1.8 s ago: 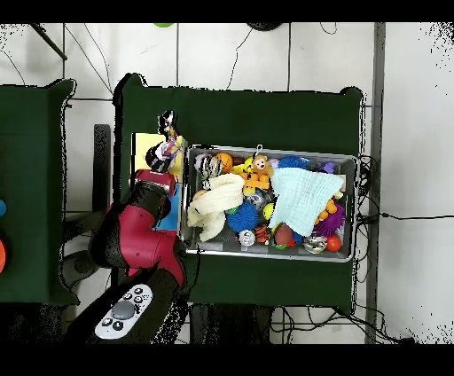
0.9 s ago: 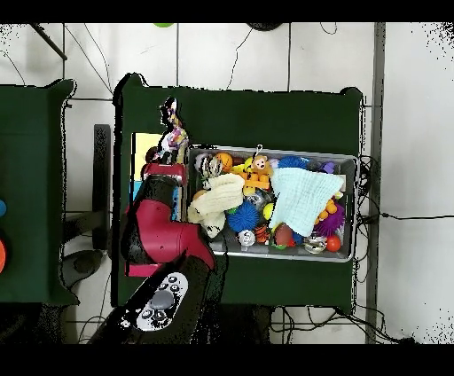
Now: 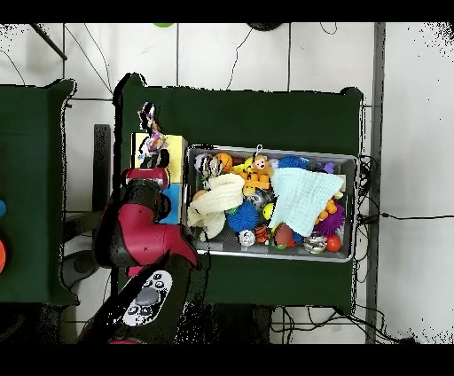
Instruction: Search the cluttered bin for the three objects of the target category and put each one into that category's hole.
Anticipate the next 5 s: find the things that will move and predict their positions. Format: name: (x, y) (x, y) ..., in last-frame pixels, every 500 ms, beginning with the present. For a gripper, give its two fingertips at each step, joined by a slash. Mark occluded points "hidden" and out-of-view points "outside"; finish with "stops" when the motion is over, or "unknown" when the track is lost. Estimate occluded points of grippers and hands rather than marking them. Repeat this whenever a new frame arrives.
polka-dot fabric bow: (151, 133) (153, 136) (156, 140) (157, 143) (157, 143) (156, 143) (156, 143) (158, 142) (162, 140) (169, 143) (172, 144)
gripper: (156, 150)/(156, 150) (159, 153)/(159, 153) (160, 155)/(160, 155) (161, 157)/(161, 157) (161, 157)/(161, 157) (155, 156)/(165, 156) (156, 156)/(166, 156) (154, 156)/(165, 156) (143, 154)/(158, 154) (136, 153)/(152, 154) (130, 153)/(146, 154)

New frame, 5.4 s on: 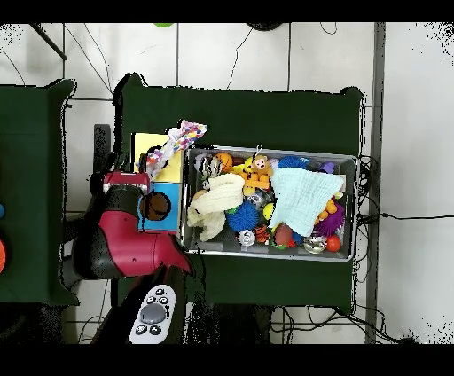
gripper: (129, 153)/(145, 153) (123, 154)/(139, 154) (121, 152)/(128, 153) (138, 150)/(138, 150) (154, 166)/(154, 166) (162, 179)/(162, 179) (169, 167)/(169, 167) (155, 148)/(155, 148) (146, 145)/(146, 145) (148, 154)/(148, 154) (156, 154)/(156, 154)

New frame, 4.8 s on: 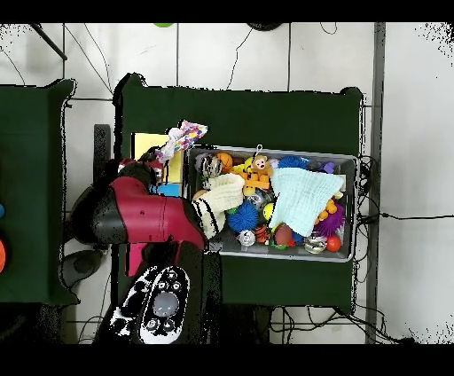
polka-dot fabric bow: (176, 145) (176, 145) (174, 148) (174, 149) (172, 148) (167, 148) (165, 151) (165, 151) (165, 149) stops
gripper: (155, 153)/(155, 153) (163, 158)/(163, 158) (167, 164)/(167, 164) (167, 164)/(167, 164) (162, 163)/(162, 163) (159, 161)/(159, 161) (161, 157)/(161, 157) (160, 153)/(160, 153) (164, 155)/(164, 155) (161, 163)/(161, 163) (146, 159)/(146, 159)

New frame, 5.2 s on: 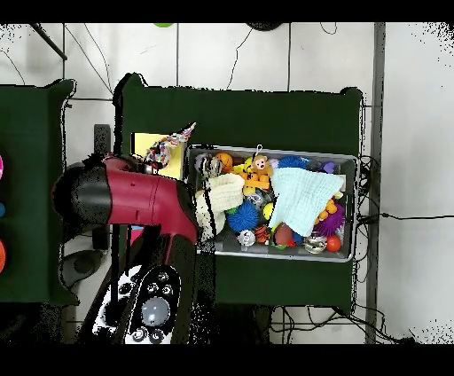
gripper: (144, 159)/(144, 159) (139, 153)/(139, 153) (139, 144)/(139, 144) (159, 123)/(159, 123) (184, 120)/(184, 120) (191, 123)/(191, 123) (191, 118)/(191, 118) (189, 110)/(189, 110) (188, 114)/(188, 114) (187, 120)/(187, 120) (188, 121)/(188, 121)

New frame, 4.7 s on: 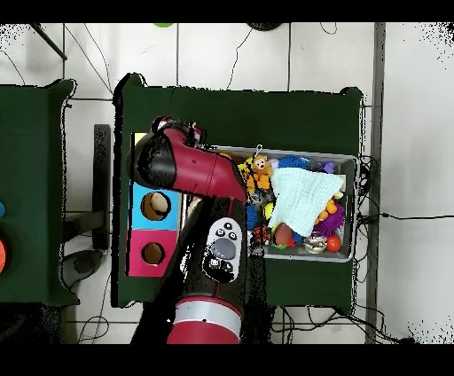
gripper: (187, 121)/(187, 121) (190, 121)/(190, 121) (193, 126)/(193, 126) (196, 138)/(196, 138) (196, 149)/(196, 149) (192, 160)/(192, 160) (188, 162)/(188, 162) (184, 162)/(184, 162) (184, 161)/(184, 161) (179, 150)/(179, 150) (172, 124)/(172, 124)

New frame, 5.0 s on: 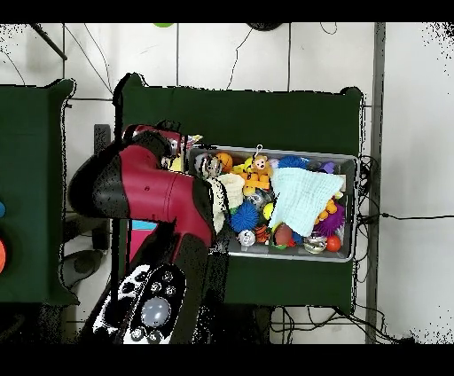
gripper: (173, 122)/(173, 122) (186, 110)/(186, 110) (204, 94)/(204, 94) (207, 98)/(207, 98) (206, 104)/(206, 104) (204, 108)/(204, 108) (197, 112)/(197, 112) (192, 119)/(192, 119) (184, 126)/(184, 126) (181, 136)/(181, 136) (184, 143)/(184, 143)

